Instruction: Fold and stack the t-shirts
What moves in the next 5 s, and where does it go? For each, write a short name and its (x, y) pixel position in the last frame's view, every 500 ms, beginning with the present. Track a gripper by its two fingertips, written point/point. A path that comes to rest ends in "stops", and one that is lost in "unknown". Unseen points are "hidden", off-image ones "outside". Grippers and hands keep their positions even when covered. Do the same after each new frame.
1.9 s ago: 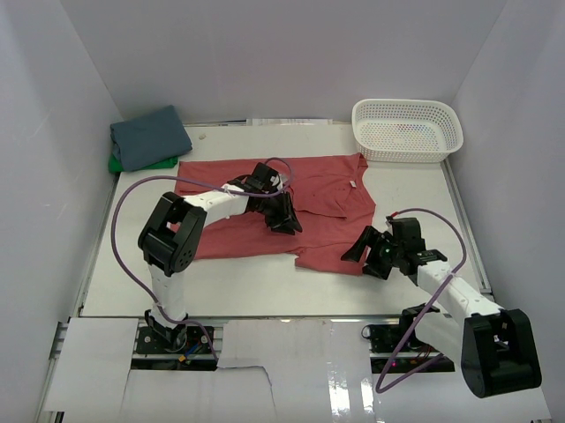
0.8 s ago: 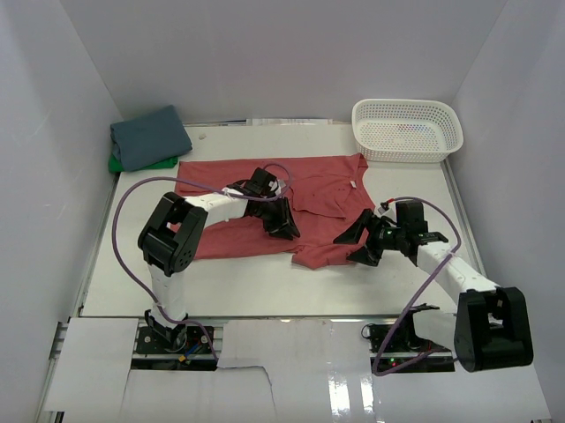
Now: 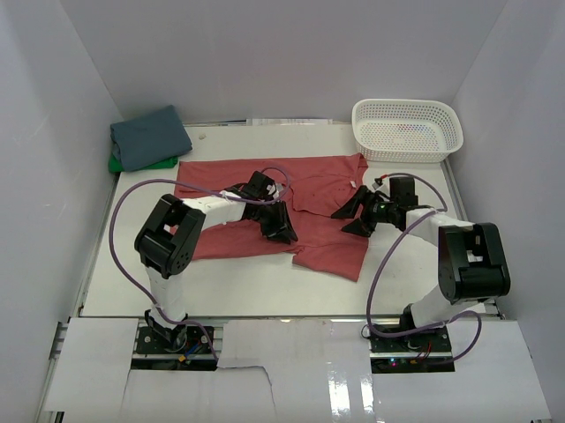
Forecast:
robot's left gripper: (291, 242)/(297, 240) (292, 235)/(298, 232) (292, 234)/(299, 231) (292, 234)/(299, 231) (292, 234)/(299, 231) (292, 234)/(299, 231) (291, 236)/(298, 233) (317, 240)/(324, 241) (313, 268)/(320, 272) (314, 266)/(321, 270) (307, 236)/(314, 238)
robot's right gripper: (332, 216)/(342, 228) (348, 206)/(365, 213) (351, 263)/(369, 274) (343, 261)/(358, 273) (338, 262)/(347, 274) (334, 247)/(342, 261) (329, 229)/(337, 244) (328, 216)/(336, 229) (328, 217)/(336, 230) (349, 200)/(365, 209) (353, 257)/(366, 264)

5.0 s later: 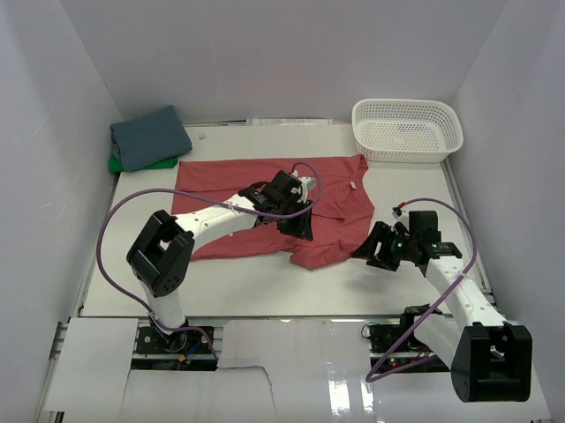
robot's left gripper: (305, 237)/(313, 239) (288, 225)/(295, 224) (254, 207)/(261, 205) (250, 211)/(258, 208) (248, 213)/(256, 211) (229, 214)/(236, 210) (187, 228)/(194, 222) (163, 249)/(167, 241) (174, 260)/(177, 252) (170, 261)/(173, 252) (173, 258)/(175, 255)
robot's right gripper: (353, 255)/(366, 262) (351, 260)/(361, 266) (348, 255)/(357, 260) (342, 248)/(350, 252) (342, 248)/(345, 249) (343, 246)/(343, 246) (340, 230)/(340, 230) (338, 218)/(338, 218) (337, 218)/(337, 218) (336, 223)/(336, 223) (336, 223)/(336, 223)

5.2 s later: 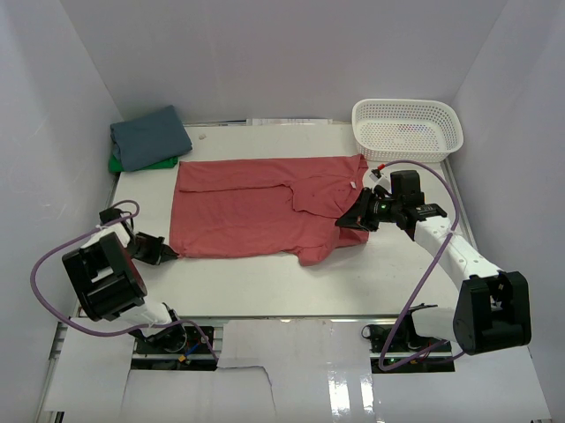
red t-shirt: (268, 207) (268, 205) (268, 203) (268, 199) (267, 195) (267, 192) (267, 190) stops
robot's left gripper: (177, 255)/(177, 255) (173, 249)/(173, 249) (165, 231)/(165, 231) (167, 224)/(167, 224) (169, 208)/(169, 208) (164, 196)/(164, 196) (169, 190)/(169, 190) (168, 186)/(168, 186) (169, 177)/(169, 177) (169, 172)/(169, 172) (172, 180)/(172, 180)
robot's right gripper: (336, 223)/(336, 223) (337, 208)/(337, 208) (344, 197)/(344, 197) (350, 185)/(350, 185) (350, 171)/(350, 171) (348, 154)/(348, 154) (347, 146)/(347, 146) (345, 144)/(345, 144) (346, 143)/(346, 143) (348, 137)/(348, 137) (345, 142)/(345, 142)

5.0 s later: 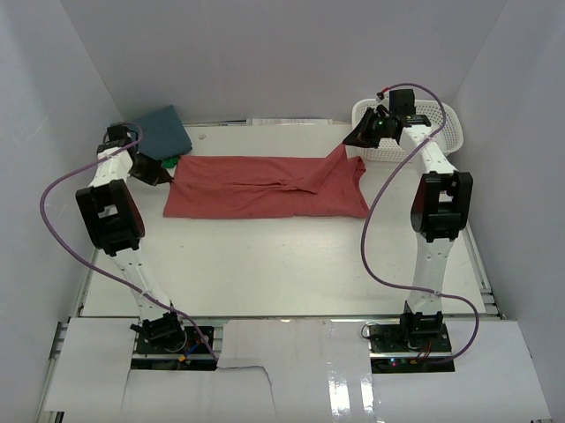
robot's left gripper: (172, 179)/(172, 179) (172, 176)/(172, 176) (173, 179)/(173, 179) (173, 177)/(173, 177) (172, 184)/(178, 170) (163, 154)/(170, 141) (227, 189)/(238, 180) (252, 203)/(263, 197) stops
robot's right gripper: (345, 142)/(345, 142) (343, 144)/(343, 144) (341, 142)/(341, 142) (340, 143)/(340, 143) (337, 141)/(344, 146) (329, 141)/(338, 145) (311, 198)/(323, 194) (316, 193)/(328, 186) (311, 191)/(322, 184) (310, 182)/(320, 177) (310, 171)/(310, 171)

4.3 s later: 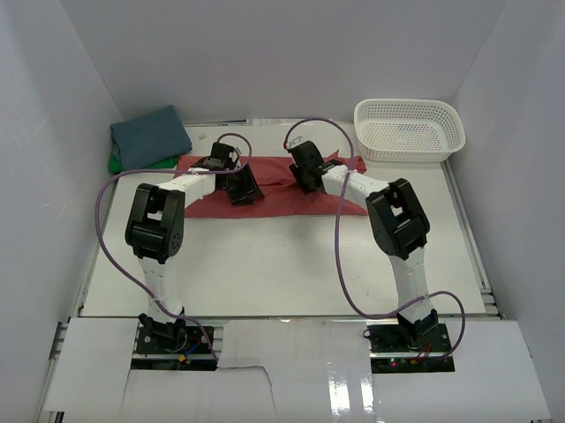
red t-shirt: (267, 186) (267, 186) (267, 186) (267, 186) (267, 186) (267, 186) (267, 186) (268, 186) (274, 188) (279, 189) (280, 189)
robot's left gripper: (253, 202)/(264, 197) (252, 204)/(263, 198) (251, 207)/(262, 201) (250, 208)/(261, 203) (243, 192)/(256, 187) (246, 189)/(259, 184) (280, 205)/(292, 202) (281, 204)/(293, 201) (280, 208)/(292, 206) (278, 209)/(290, 207) (214, 170)/(226, 164)
robot's right gripper: (310, 186)/(319, 180) (310, 176)/(318, 171) (298, 165)/(300, 164) (283, 166)/(301, 156) (315, 170)/(331, 166) (311, 202)/(311, 202) (303, 206)/(303, 206) (318, 205)/(318, 205) (337, 207)/(337, 207) (351, 207)/(351, 207) (351, 208)/(351, 208)

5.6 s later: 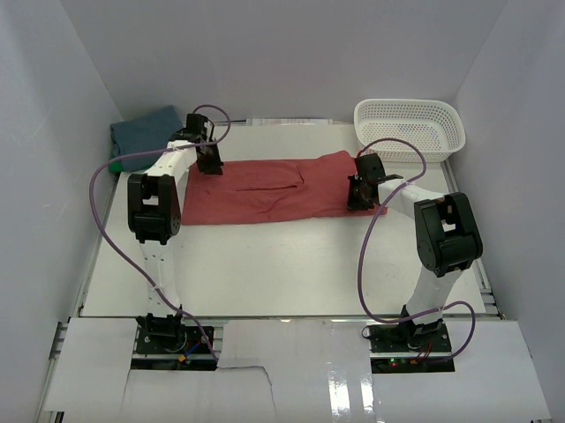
red t-shirt: (280, 189) (280, 190) (279, 190) (279, 191) (276, 196) (275, 198) (277, 209) (282, 220) (286, 227) stops
robot's left gripper: (221, 173)/(221, 173) (216, 169)/(216, 169) (206, 173)/(206, 173) (204, 177)/(204, 177) (201, 196)/(201, 196) (212, 217)/(212, 217) (236, 239)/(236, 239) (246, 277)/(246, 277) (257, 300)/(257, 300) (257, 305)/(257, 305) (265, 251)/(265, 251)
robot's right gripper: (350, 208)/(350, 208) (350, 208)/(350, 208) (349, 208)/(349, 208) (347, 203)/(347, 203) (343, 194)/(343, 194) (334, 179)/(334, 179) (325, 172)/(325, 172) (316, 163)/(316, 163) (304, 160)/(304, 160) (300, 158)/(301, 159) (299, 144)/(307, 147)

